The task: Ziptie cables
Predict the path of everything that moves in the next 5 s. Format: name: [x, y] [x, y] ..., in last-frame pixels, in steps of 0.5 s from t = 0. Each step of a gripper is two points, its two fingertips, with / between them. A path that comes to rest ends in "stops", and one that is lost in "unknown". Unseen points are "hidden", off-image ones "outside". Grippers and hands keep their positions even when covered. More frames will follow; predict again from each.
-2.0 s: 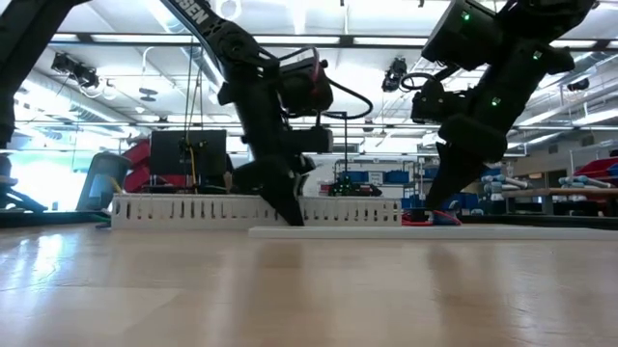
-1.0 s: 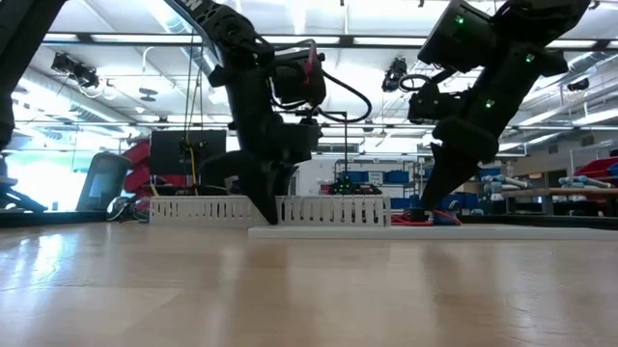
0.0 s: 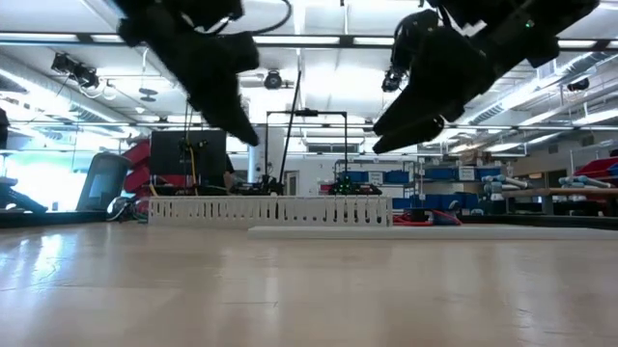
long white duct cover: [436, 232] [436, 232] [437, 232] [438, 232] [438, 232] [438, 232] [454, 234] [460, 237] [463, 237] stops
robot's left gripper: [260, 143]/[259, 138] [235, 173]/[236, 169] [227, 190]/[228, 186] [231, 185]/[232, 181] [233, 183]/[235, 178] [237, 179]/[238, 174] [245, 168]/[245, 164] [254, 154]/[252, 150] [261, 148]/[259, 143] [261, 151]/[259, 143] [277, 155]/[272, 148]
robot's right gripper: [374, 128]/[374, 148] [308, 156]/[309, 164] [274, 222]/[274, 219] [296, 244]/[298, 241] [298, 248]/[300, 245] [298, 245]/[300, 243] [314, 232]/[314, 234] [331, 235]/[330, 238] [329, 226]/[329, 229] stops

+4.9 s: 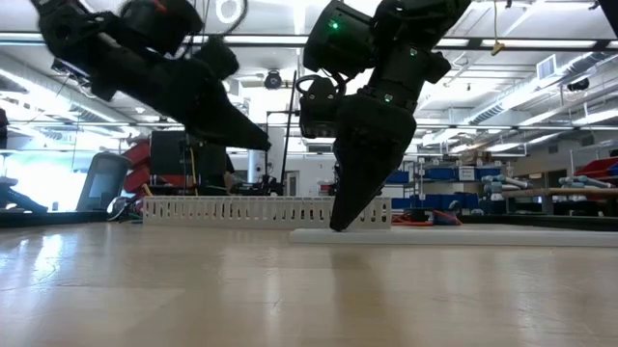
robot's left gripper: [269, 147]/[266, 139] [324, 169]/[318, 169] [343, 194]/[335, 194] [349, 188]/[344, 189] [347, 192]/[341, 193] [346, 195]/[339, 196] [346, 196]/[340, 195] [350, 189]/[348, 186] [355, 183]/[353, 180] [353, 185]/[352, 181] [352, 187]/[350, 183]
robot's right gripper: [327, 224]/[328, 228] [326, 223]/[330, 229] [329, 225]/[333, 230] [331, 226]/[337, 232] [329, 213]/[338, 220] [391, 199]/[394, 200] [456, 179]/[458, 180] [398, 185]/[396, 188] [378, 196]/[374, 200] [372, 179]/[367, 190] [392, 202]/[380, 201]

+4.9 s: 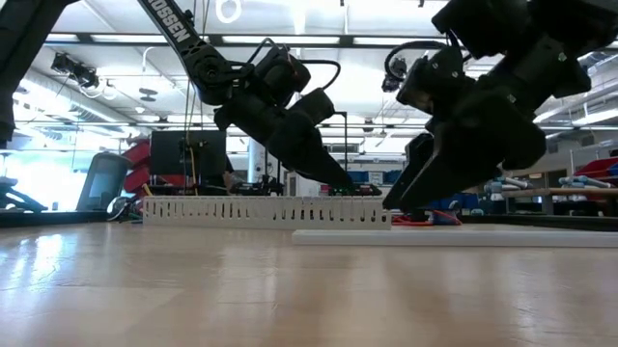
robot's left gripper: [352, 187]/[350, 183] [351, 188]/[350, 184] [352, 188]/[350, 184] [351, 184]/[346, 184] [372, 189]/[362, 185] [378, 191]/[371, 189] [374, 195]/[368, 194] [375, 195]/[369, 194] [375, 194]/[369, 194] [370, 200]/[363, 199] [366, 205]/[360, 201]
robot's right gripper: [395, 203]/[382, 203] [368, 240]/[357, 233] [369, 244]/[359, 236] [371, 246]/[361, 239] [374, 250]/[367, 245] [374, 250]/[367, 246] [371, 249]/[366, 245] [370, 248]/[368, 246] [370, 246]/[368, 246] [376, 208]/[374, 218] [384, 195]/[379, 204]

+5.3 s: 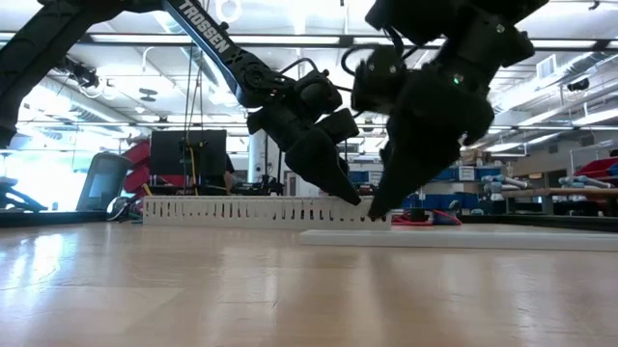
long white duct cover: [473, 240] [473, 240] [473, 240] [473, 240] [473, 240] [473, 240] [474, 240] [479, 240] [486, 235] [494, 215] [503, 195]
robot's left gripper: [364, 207]/[358, 203] [362, 208]/[357, 205] [362, 208]/[358, 206] [362, 209]/[358, 205] [362, 208]/[358, 205] [362, 208]/[358, 205] [362, 208]/[358, 206] [362, 208]/[358, 206] [361, 209]/[358, 207] [361, 209]/[357, 207] [339, 226]/[327, 225]
robot's right gripper: [367, 208]/[365, 213] [350, 212]/[355, 218] [352, 210]/[358, 220] [353, 209]/[359, 221] [352, 237]/[357, 236] [352, 253]/[355, 247] [353, 253]/[355, 248] [361, 248]/[362, 243] [370, 241]/[369, 236] [391, 182]/[393, 177] [396, 178]/[401, 173]

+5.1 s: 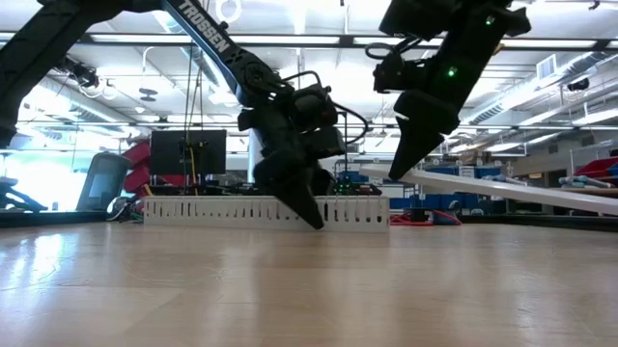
long white duct cover: [505, 191] [493, 191] [488, 191] [491, 192] [493, 194] [494, 195] [495, 198] [497, 200] stops
robot's left gripper: [335, 229]/[320, 229] [306, 226]/[285, 223] [304, 226]/[286, 223] [330, 216]/[314, 215] [360, 202]/[342, 202] [358, 217]/[340, 220] [357, 216]/[342, 219] [357, 216]/[343, 219] [361, 213]/[349, 216] [366, 210]/[351, 212] [372, 206]/[355, 209]
robot's right gripper: [395, 179]/[400, 174] [377, 173]/[383, 174] [364, 168]/[371, 172] [374, 175]/[381, 178] [374, 175]/[381, 178] [375, 175]/[382, 179] [381, 180]/[391, 188] [379, 185]/[390, 193] stops

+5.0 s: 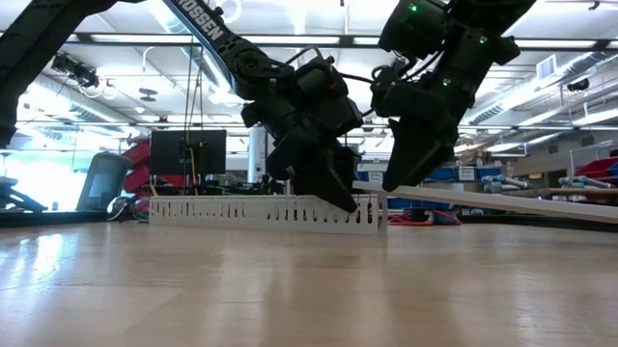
robot's right gripper: [382, 187]/[392, 195] [382, 187]/[393, 195] [383, 186]/[394, 196] [383, 186]/[394, 196] [382, 186]/[393, 196] [380, 183]/[389, 194] [382, 184]/[389, 193] [398, 170]/[408, 181] [489, 141]/[500, 154] [434, 187]/[450, 189] [406, 176]/[406, 176]

